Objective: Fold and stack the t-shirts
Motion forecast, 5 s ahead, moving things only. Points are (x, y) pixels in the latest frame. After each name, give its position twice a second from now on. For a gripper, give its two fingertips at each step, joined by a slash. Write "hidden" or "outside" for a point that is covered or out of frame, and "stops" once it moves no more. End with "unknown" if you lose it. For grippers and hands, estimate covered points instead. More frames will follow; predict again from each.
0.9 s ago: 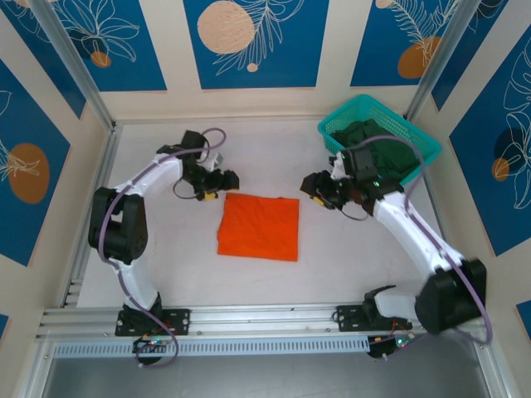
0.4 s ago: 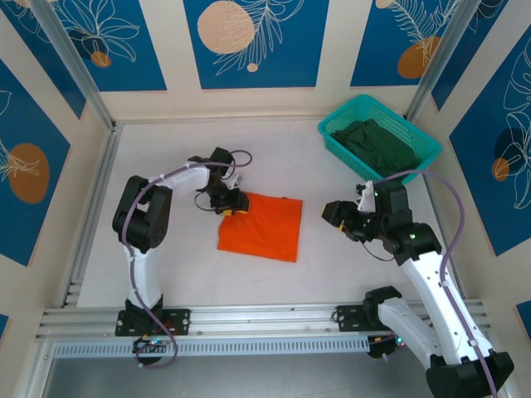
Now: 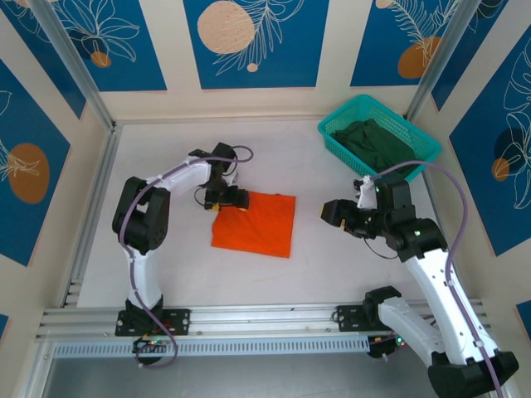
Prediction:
folded orange t-shirt: (255, 223) (255, 222) (220, 199) (191, 179) (169, 163) (168, 162) (168, 162) (168, 162) (162, 158) (156, 155) (154, 155)
robot's left gripper: (221, 210)/(244, 210) (221, 209)/(236, 210) (213, 196)/(216, 197) (162, 156)/(164, 156) (146, 150)/(148, 151) (135, 146)/(161, 148) (133, 137)/(161, 130) (169, 163)/(195, 157) (161, 168)/(186, 162) (153, 166)/(177, 158) (149, 144)/(177, 134)
robot's right gripper: (321, 212)/(334, 218) (321, 211)/(334, 218) (320, 210)/(332, 217) (325, 204)/(337, 213) (322, 199)/(334, 208) (310, 201)/(322, 210) (299, 201)/(311, 210) (304, 204)/(316, 213) (311, 204)/(323, 212) (313, 205)/(325, 214) (336, 195)/(365, 209)

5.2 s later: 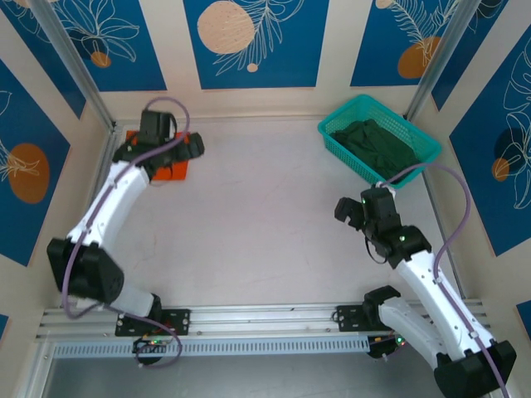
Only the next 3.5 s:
robot's left gripper: (165, 153)/(194, 144) (139, 204)/(170, 196) (143, 204)/(173, 200) (156, 188)/(185, 189) (162, 187)/(190, 190) stops
robot's right gripper: (345, 205)/(375, 216) (350, 211)/(381, 218) (356, 210)/(386, 218) (352, 193)/(380, 198) (352, 186)/(381, 189) (360, 186)/(387, 193) (334, 189)/(361, 189) (339, 185)/(366, 186)

